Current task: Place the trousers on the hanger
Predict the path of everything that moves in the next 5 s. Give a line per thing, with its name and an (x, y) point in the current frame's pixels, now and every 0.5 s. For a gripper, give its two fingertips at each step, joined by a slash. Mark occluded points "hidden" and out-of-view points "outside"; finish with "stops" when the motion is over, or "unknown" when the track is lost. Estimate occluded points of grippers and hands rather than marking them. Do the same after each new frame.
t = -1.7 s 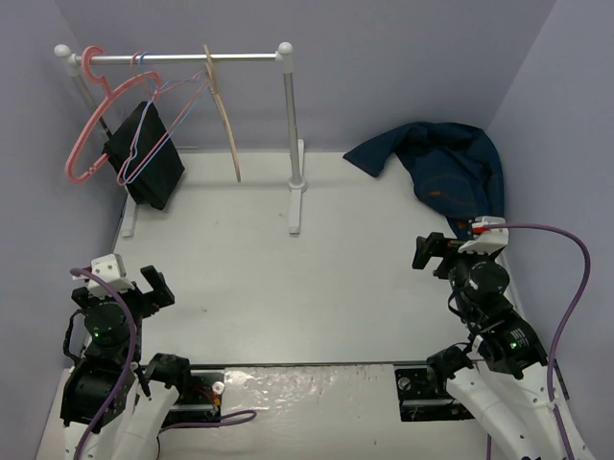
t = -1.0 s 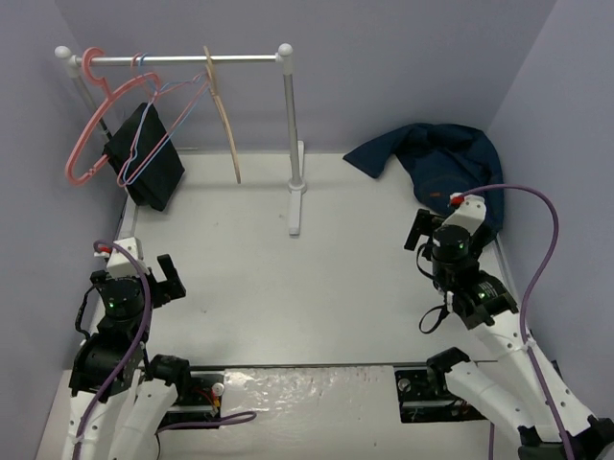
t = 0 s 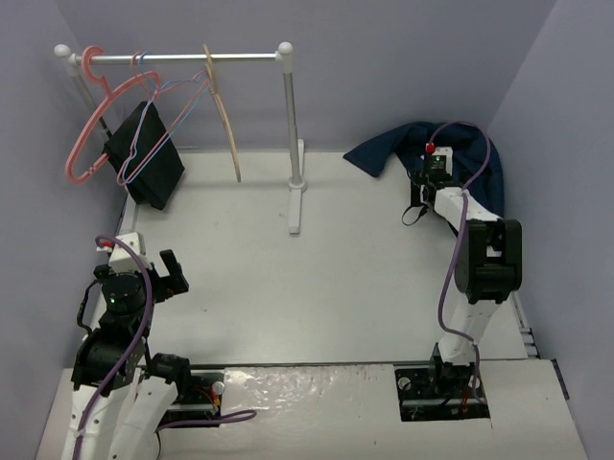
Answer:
dark blue denim trousers: (444, 169) (444, 169) (444, 168) (397, 195) (329, 234) (315, 241) (316, 241) (322, 239) (329, 237) stops
left gripper: (135, 257)/(166, 252) (136, 256)/(167, 251) (137, 254)/(168, 249) (135, 246)/(166, 241) (163, 249)/(191, 243) (194, 249)/(217, 265) (216, 240)/(233, 276) (234, 233)/(245, 274) (247, 247)/(252, 273) (249, 258)/(251, 269) (236, 260)/(238, 268)
right gripper: (413, 202)/(434, 204) (417, 196)/(429, 198) (422, 188)/(428, 189) (374, 180)/(380, 184) (314, 223)/(331, 226) (336, 241)/(354, 247) (354, 250)/(373, 257) (353, 257)/(373, 263) (353, 262)/(373, 269) (352, 274)/(371, 279) (363, 278)/(373, 283)

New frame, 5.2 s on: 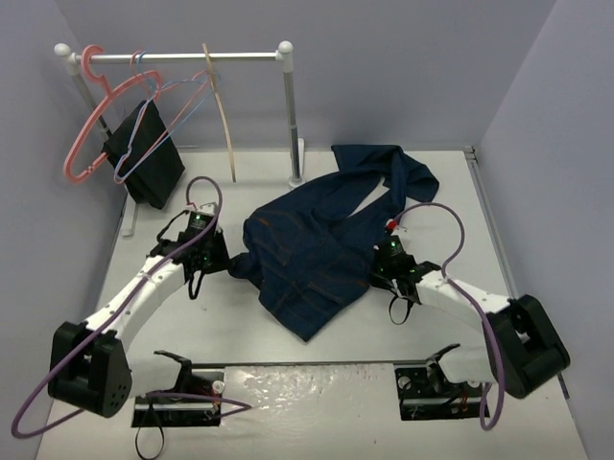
dark blue denim trousers: (327, 238) (327, 242) (327, 245) (327, 245) (327, 245) (327, 245) (329, 243) (315, 248) (299, 255) stops
left gripper: (229, 261)/(231, 268) (214, 249)/(234, 270) (220, 251)/(244, 280) (243, 278)/(257, 296) (261, 297)/(267, 308) (265, 298)/(269, 305) (261, 286)/(265, 293) (232, 276)/(235, 283) (193, 258)/(206, 275) (185, 249)/(211, 278) (224, 255)/(244, 285)
right gripper: (369, 278)/(375, 283) (366, 278)/(376, 283) (363, 274)/(379, 280) (363, 270)/(380, 276) (363, 267)/(380, 274) (363, 270)/(380, 277) (363, 273)/(381, 279) (361, 275)/(379, 281) (359, 277)/(378, 283) (358, 277)/(377, 283) (348, 264)/(361, 269)

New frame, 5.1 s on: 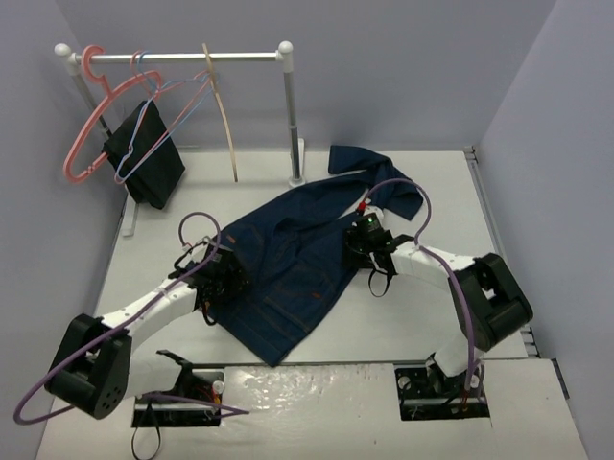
dark blue denim trousers: (296, 257) (274, 263) (259, 272) (261, 272) (262, 272) (264, 269) stops
left gripper: (229, 255)/(248, 286) (196, 239)/(210, 261) (187, 206)/(207, 237) (280, 247)/(278, 287) (292, 268)/(290, 305) (283, 258)/(281, 297) (261, 240)/(262, 282) (239, 242)/(242, 285) (236, 249)/(238, 292) (240, 249)/(240, 292) (245, 248)/(244, 291)
right gripper: (346, 262)/(359, 266) (319, 289)/(328, 296) (294, 280)/(304, 289) (391, 233)/(406, 243) (400, 224)/(412, 232) (385, 194)/(399, 200) (352, 191)/(371, 194) (343, 198)/(358, 200) (346, 201)/(355, 203) (377, 219)/(387, 224) (412, 240)/(423, 249)

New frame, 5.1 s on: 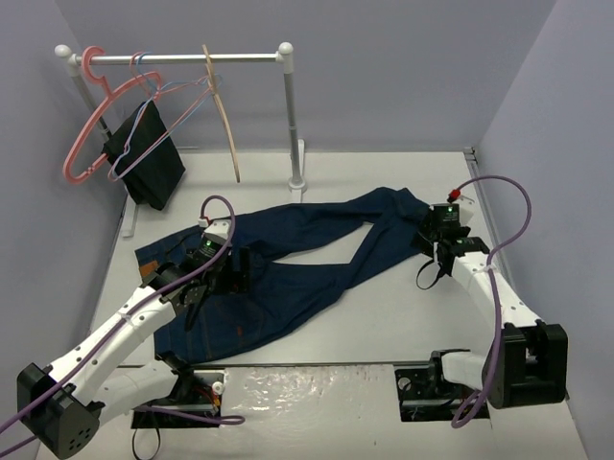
dark blue denim trousers: (268, 271) (268, 271) (268, 271) (268, 271) (268, 271) (281, 274) (282, 274) (274, 271) (258, 273) stops
left gripper: (246, 248)/(245, 291) (244, 251)/(244, 294) (240, 260)/(241, 303) (240, 261)/(241, 303) (240, 255)/(242, 298) (241, 250)/(244, 291) (240, 263)/(252, 294) (214, 253)/(230, 280) (187, 236)/(201, 263) (202, 230)/(210, 271) (202, 232)/(210, 274)
right gripper: (416, 242)/(428, 252) (389, 222)/(404, 230) (372, 216)/(384, 220) (371, 216)/(378, 219) (386, 215)/(392, 219) (417, 273)/(426, 280) (377, 257)/(392, 266) (303, 295)/(316, 301) (269, 291)/(281, 296) (318, 264)/(333, 270) (322, 270)/(336, 274)

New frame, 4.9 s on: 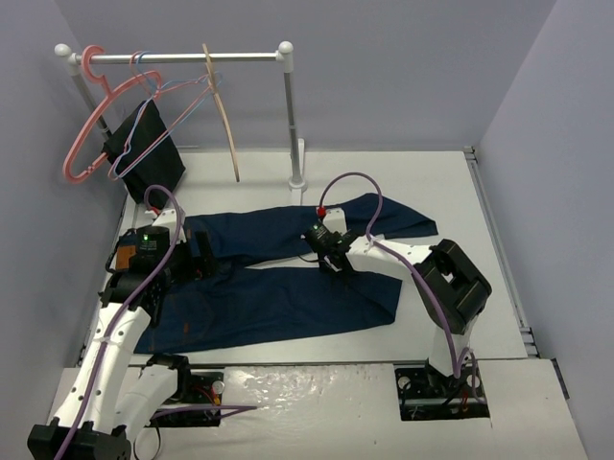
dark blue denim trousers: (259, 274) (259, 274) (267, 275) (275, 276) (279, 276) (279, 276) (279, 276) (278, 276) (273, 280) stops
right gripper: (321, 269)/(336, 274) (328, 272)/(335, 275) (359, 247)/(371, 255) (391, 221)/(406, 235) (409, 205)/(428, 220) (411, 204)/(429, 215) (405, 208)/(418, 211) (393, 203)/(401, 205) (320, 262)/(327, 262) (350, 243)/(367, 248) (347, 257)/(361, 263)

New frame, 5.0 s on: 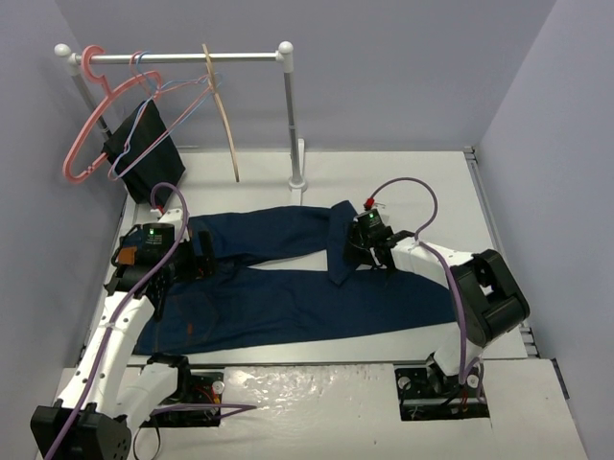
dark blue denim trousers: (274, 280) (274, 280) (278, 277) (282, 275) (284, 273) (284, 273) (284, 273) (284, 272) (287, 259) stops
left gripper: (203, 232)/(212, 274) (203, 232)/(212, 274) (204, 232)/(212, 274) (204, 232)/(212, 274) (213, 234)/(218, 275) (252, 228)/(254, 267) (252, 237)/(257, 271) (234, 249)/(244, 284) (250, 235)/(261, 267) (234, 227)/(247, 263) (213, 272)/(232, 300)
right gripper: (346, 258)/(361, 264) (350, 264)/(357, 268) (378, 232)/(390, 239) (408, 197)/(425, 207) (401, 196)/(421, 204) (394, 212)/(414, 219) (400, 224)/(418, 234) (379, 262)/(397, 270) (393, 252)/(412, 264) (400, 230)/(419, 244) (396, 239)/(415, 250)

